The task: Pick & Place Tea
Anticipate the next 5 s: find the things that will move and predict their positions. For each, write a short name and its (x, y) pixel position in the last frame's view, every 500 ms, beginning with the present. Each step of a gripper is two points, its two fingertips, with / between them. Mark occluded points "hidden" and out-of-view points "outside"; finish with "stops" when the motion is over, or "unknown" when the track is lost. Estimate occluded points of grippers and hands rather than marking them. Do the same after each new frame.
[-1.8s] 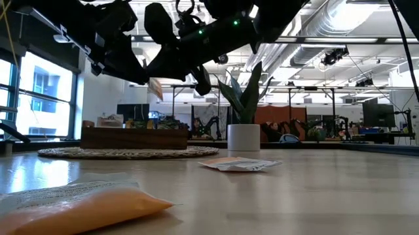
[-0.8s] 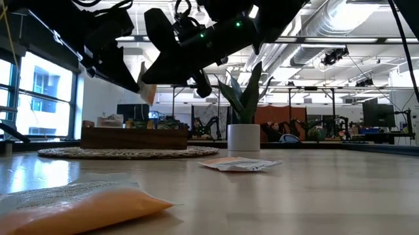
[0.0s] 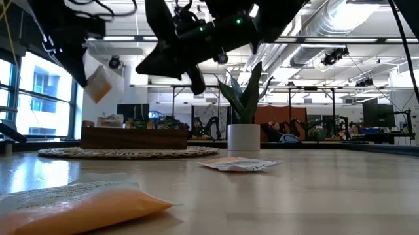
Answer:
white and orange tea packet: (98, 84) (100, 110) (98, 123) (110, 115) (104, 115) (104, 119) (105, 132) stops
robot's left gripper: (86, 85)/(86, 85) (86, 106)/(86, 106) (82, 120)/(82, 120) (94, 110)/(94, 110) (89, 108)/(89, 109) (91, 108)/(91, 109) (101, 108)/(101, 109) (95, 63)/(95, 62) (90, 42)/(90, 41) (98, 58)/(98, 58) (102, 60)/(101, 59)
robot's right gripper: (137, 70)/(137, 71) (134, 66)/(135, 67) (134, 66)/(135, 67) (134, 66)/(135, 67) (134, 66)/(135, 67) (134, 66)/(135, 67) (135, 68)/(135, 68) (128, 62)/(130, 64) (64, 12)/(74, 26) outside outside

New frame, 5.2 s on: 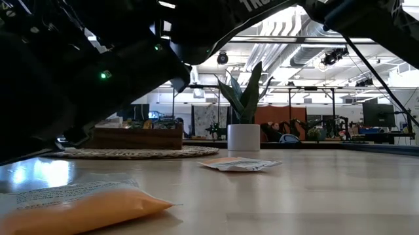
white and orange tea packet: hidden hidden (86, 166) (85, 165) (83, 164) (83, 163) (86, 161) (90, 153) (99, 113) (100, 102) (106, 115)
robot's left gripper: (102, 60)/(101, 59) (83, 62)/(83, 61) (69, 73)/(69, 72) (78, 78)/(78, 77) (62, 123)/(55, 112) (57, 162)/(51, 153) (62, 163)/(58, 157) (62, 161)/(62, 161) (89, 90)/(89, 90) (91, 90)/(91, 90) (93, 105)/(93, 105)
robot's right gripper: outside (69, 170)/(69, 170) (119, 157)/(119, 157) (97, 175)/(97, 175) (105, 189)/(105, 189) (101, 181)/(101, 181) (104, 178)/(104, 178) (100, 179)/(102, 178) (124, 94)/(129, 94) (154, 88)/(155, 92) (151, 86)/(152, 89)

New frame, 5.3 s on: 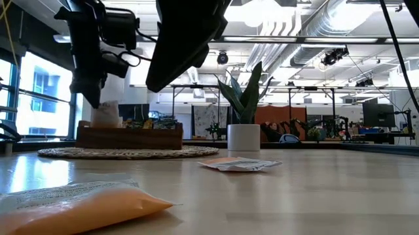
white and orange tea packet: (105, 117) (107, 131) stops
white and orange tea packet: (73, 205) (73, 205) (73, 205) (73, 205) (73, 205) (72, 207) (95, 161) (122, 108) (116, 108) (109, 108) (108, 110)
robot's left gripper: (97, 105)/(97, 106) (100, 107)/(99, 110) (139, 91)/(137, 87) (99, 96)/(88, 88) (65, 79)/(56, 75) (73, 46)/(68, 39) (73, 45)/(68, 39) (80, 44)/(76, 39) (87, 38)/(83, 33) (90, 32)/(86, 28) (101, 19)/(97, 15)
robot's right gripper: (151, 86)/(152, 89) (150, 85)/(151, 88) (231, 111)/(229, 111) (184, 89)/(185, 90) (80, 80)/(95, 93) (96, 169)/(111, 168) (94, 207)/(97, 205) (120, 92)/(121, 92) (112, 96)/(112, 96) (114, 96)/(114, 96) (116, 98)/(116, 98)

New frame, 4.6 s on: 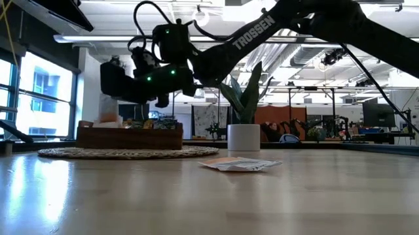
white and orange tea packet: (108, 108) (109, 111) (107, 116) (104, 123) (104, 123) (104, 123) (104, 128) (104, 132) stops
robot's left gripper: (93, 29)/(89, 26) (102, 18)/(97, 15) (103, 16)/(99, 13) (91, 38)/(89, 37) (86, 53)/(87, 51) (111, 95)/(112, 95) (110, 123)/(111, 123) (117, 119)/(118, 119) (122, 89)/(121, 87) (132, 74)/(131, 71) (133, 75)/(131, 73)
robot's right gripper: (115, 96)/(115, 96) (114, 97)/(114, 97) (112, 96)/(117, 98) (112, 84)/(117, 87) (157, 33)/(157, 33) (173, 23)/(174, 23) (182, 67)/(182, 67) (170, 57)/(171, 57) (153, 56)/(154, 57) (238, 131)/(258, 138) (272, 173)/(294, 176)

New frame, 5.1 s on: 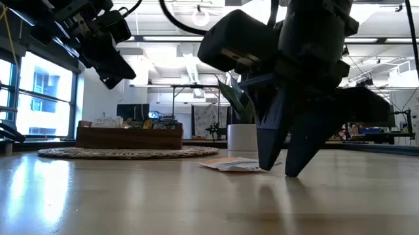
white and orange tea packet: (240, 164) (227, 163) (209, 161) (209, 161) (192, 163) (157, 121) (153, 115) (149, 109) (147, 107) (154, 118) (156, 116)
robot's left gripper: (134, 76)/(133, 74) (134, 76)/(133, 74) (134, 76)/(133, 74) (134, 77)/(133, 74) (129, 80)/(128, 77) (119, 100)/(119, 97) (131, 93)/(130, 91) (159, 81)/(156, 74) (159, 96)/(155, 90) (165, 90)/(162, 83) (162, 111)/(159, 106)
robot's right gripper: (258, 177)/(280, 182) (247, 169)/(264, 178) (226, 159)/(237, 166) (224, 165)/(233, 171) (211, 156)/(211, 157) (172, 99)/(172, 99) (164, 90)/(164, 90) (162, 91)/(162, 91) (157, 81)/(157, 81) (166, 99)/(166, 99) (162, 92)/(162, 92)

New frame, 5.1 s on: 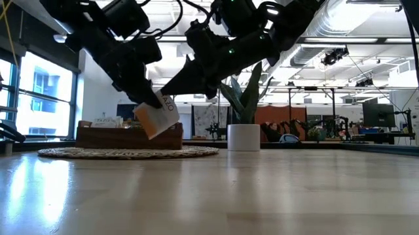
white and orange tea packet: (156, 115) (154, 116) (154, 116) (139, 107) (115, 91) (100, 86) (99, 98) (98, 110) (98, 117) stops
robot's left gripper: (162, 111)/(160, 106) (163, 109)/(159, 104) (164, 104)/(162, 102) (151, 97)/(151, 97) (117, 50)/(117, 50) (100, 91)/(100, 91) (103, 91)/(103, 91) (102, 97)/(102, 97) (98, 94)/(102, 96) (112, 53)/(114, 53) (108, 36)/(109, 34)
robot's right gripper: (162, 92)/(162, 92) (162, 92)/(162, 92) (162, 93)/(162, 93) (163, 91)/(165, 93) (165, 76)/(167, 78) (160, 63)/(162, 66) (160, 61)/(162, 64) (158, 56)/(160, 59) (158, 54)/(160, 57) (152, 52)/(154, 56) (100, 76)/(101, 77)

